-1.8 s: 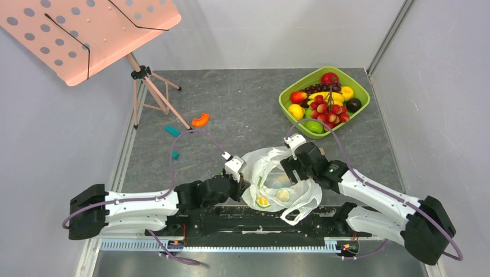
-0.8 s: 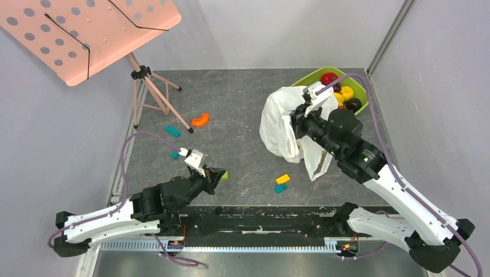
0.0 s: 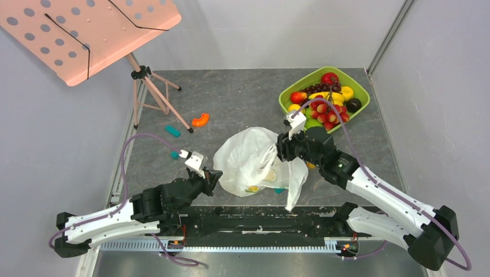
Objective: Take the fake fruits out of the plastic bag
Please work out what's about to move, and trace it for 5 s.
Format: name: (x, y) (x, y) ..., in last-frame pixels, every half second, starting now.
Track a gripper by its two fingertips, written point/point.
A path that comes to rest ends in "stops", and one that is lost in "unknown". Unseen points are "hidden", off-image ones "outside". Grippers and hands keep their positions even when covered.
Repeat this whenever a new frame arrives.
white plastic bag: (259, 163) (258, 164) (256, 163) (253, 162) (251, 161) (252, 166) (253, 173) (253, 175) stops
robot's left gripper: (222, 172)/(222, 172) (217, 165)/(217, 165) (220, 148)/(220, 148) (220, 149)/(220, 149) (220, 162)/(220, 162) (223, 167)/(223, 167) (225, 167)/(225, 167) (226, 167)/(226, 167) (230, 171)/(230, 171) stops
robot's right gripper: (271, 146)/(278, 141) (276, 153)/(282, 147) (272, 174)/(276, 169) (257, 171)/(262, 166) (242, 162)/(252, 155) (232, 177)/(242, 165) (243, 199)/(254, 181) (240, 196)/(252, 179) (230, 188)/(243, 171) (237, 185)/(246, 174) (241, 181)/(250, 171)

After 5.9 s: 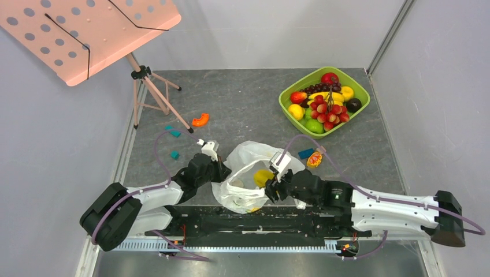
white plastic bag: (254, 177) (256, 178) (257, 179) (257, 179) (257, 179) (257, 179) (257, 179) (257, 179) (256, 179) (250, 172) (239, 157)
yellow fake starfruit: (263, 178) (263, 145) (262, 125) hidden hidden hidden (300, 99) stops
robot's left gripper: (231, 170)/(231, 170) (229, 170)/(229, 170) (228, 169)/(228, 169) (227, 170)/(227, 170) (227, 170)/(227, 170) (227, 168)/(227, 168) (228, 161)/(228, 161) (227, 161)/(227, 161) (225, 161)/(225, 161) (223, 161)/(223, 161) (217, 152)/(217, 152)
robot's right gripper: (260, 188)/(269, 176) (256, 168)/(267, 156) (270, 111)/(284, 106) (289, 101)/(302, 99) (293, 97)/(306, 94) (293, 100)/(310, 96) (289, 99)/(309, 93) (266, 167)/(274, 148) (260, 179)/(269, 160) (265, 159)/(265, 159) (251, 113)/(251, 113)

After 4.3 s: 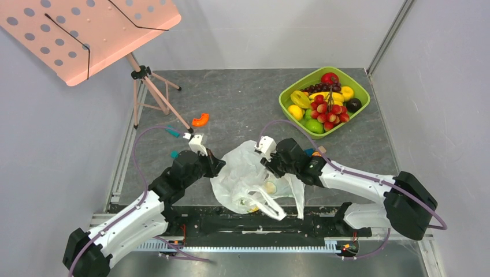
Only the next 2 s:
white plastic bag: (255, 179) (245, 163) (233, 149) (227, 150) (224, 149)
robot's left gripper: (225, 162)/(225, 162) (222, 156)/(222, 156) (210, 147)/(210, 147) (201, 150)/(217, 151) (200, 155)/(220, 155)
robot's right gripper: (267, 168)/(270, 163) (256, 140)/(256, 140) (244, 115)/(245, 114) (245, 128)/(261, 113) (272, 147)/(293, 135)

